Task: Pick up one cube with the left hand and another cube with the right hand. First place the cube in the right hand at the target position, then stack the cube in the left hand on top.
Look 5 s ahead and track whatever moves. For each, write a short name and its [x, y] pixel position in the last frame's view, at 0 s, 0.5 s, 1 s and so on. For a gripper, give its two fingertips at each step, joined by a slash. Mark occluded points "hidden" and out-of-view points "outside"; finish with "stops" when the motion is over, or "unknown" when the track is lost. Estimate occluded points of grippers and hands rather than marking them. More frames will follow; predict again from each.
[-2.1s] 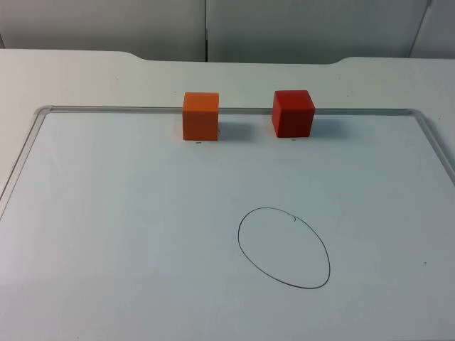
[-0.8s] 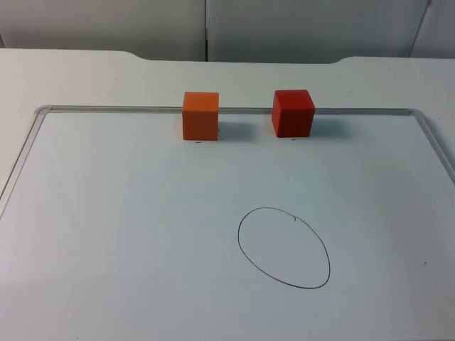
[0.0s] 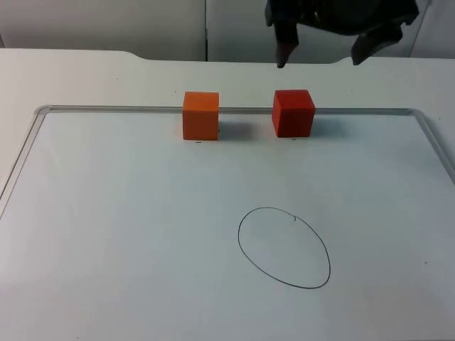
red cube: [293, 114] [294, 113] [295, 113] [296, 113] [313, 68] hidden hidden hidden hidden hidden hidden
left gripper: outside outside outside outside outside outside outside outside outside [156, 13]/[238, 25] [183, 79]/[259, 80]
right gripper: [280, 67]/[355, 65] [275, 90]/[338, 87] [277, 100]/[326, 97] [279, 110]/[315, 107] [294, 67]/[336, 60] outside outside outside outside outside outside

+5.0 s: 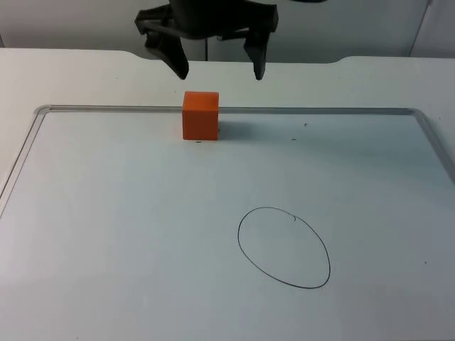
orange cube: [200, 116] [200, 116] [200, 116] [200, 116] [201, 111] [204, 86] hidden hidden [27, 145] [15, 149] [2, 154]
left gripper: [183, 79]/[259, 80] [162, 85]/[237, 87] [165, 98]/[238, 100] [168, 111]/[239, 113] [172, 117]/[237, 119] [180, 89]/[227, 93] outside outside [10, 132]/[44, 161] [5, 136]/[24, 164] [1, 139]/[4, 168]

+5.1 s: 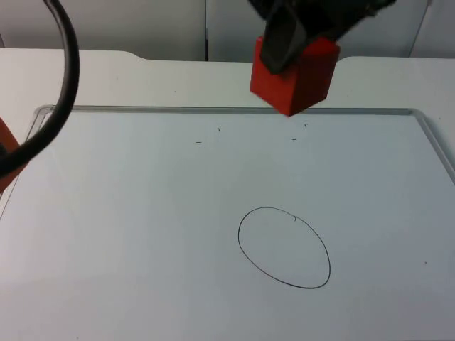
red cube: [294, 71] [289, 145] [283, 219] [279, 226] [276, 232] [279, 233] [282, 234] stops
orange cube: [0, 155] [0, 152] [0, 149] [0, 149] [0, 148] [0, 148] [0, 148] [0, 148] [0, 150] [4, 143] [55, 105]
left gripper: [0, 140]/[0, 169] [0, 137]/[1, 166] [0, 135]/[3, 163] [0, 135]/[3, 162] [0, 134]/[3, 162] [0, 134]/[3, 162] [0, 134]/[3, 162] [0, 134]/[3, 162] [0, 135]/[3, 163] [0, 129]/[8, 159] [36, 91]/[69, 126]
right gripper: [272, 72]/[310, 51] [268, 148]/[305, 127] [265, 224]/[300, 202] [262, 234]/[295, 211] [259, 242]/[292, 218] [263, 243]/[296, 219] [266, 244]/[299, 220] [267, 244]/[300, 220] [264, 230]/[319, 190] [264, 124]/[329, 87] outside

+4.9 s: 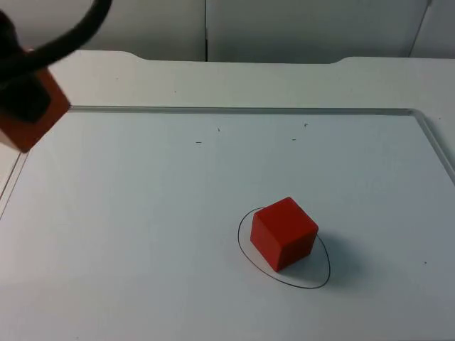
orange cube: [21, 100] [188, 122] [246, 147] [275, 173] [291, 195] [289, 204] stops
left gripper: [1, 87]/[34, 122] [172, 109]/[208, 143] [230, 135]/[266, 169] [260, 162]/[294, 196] [276, 184]/[309, 219] [275, 194]/[306, 228] [277, 176]/[312, 211] [279, 134]/[326, 172] [281, 92]/[339, 132] outside outside

